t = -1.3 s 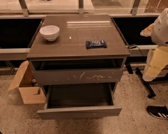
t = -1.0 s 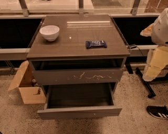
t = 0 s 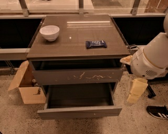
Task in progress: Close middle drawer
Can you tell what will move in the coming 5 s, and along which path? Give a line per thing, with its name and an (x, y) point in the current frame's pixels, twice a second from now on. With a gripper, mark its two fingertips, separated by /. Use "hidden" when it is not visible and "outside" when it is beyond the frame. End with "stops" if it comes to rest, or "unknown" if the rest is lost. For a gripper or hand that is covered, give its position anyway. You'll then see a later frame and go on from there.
white gripper with yellow fingers: (121, 61)/(128, 104) (111, 77)/(119, 116) (103, 94)/(109, 126) (96, 111)/(99, 130) (94, 119)/(96, 127) (95, 124)/(96, 126) (97, 124)/(98, 126) (99, 122)/(100, 123) (100, 118)/(101, 120) (100, 116)/(101, 123) (100, 110)/(103, 127)

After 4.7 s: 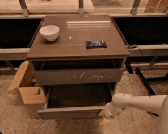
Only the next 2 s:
gray wooden drawer: (80, 100) (79, 96) (79, 93) stops
white gripper with yellow fingers: (99, 115)/(102, 124) (100, 107)/(104, 129) (99, 102)/(105, 126) (98, 101)/(102, 115) (99, 100)/(102, 108)

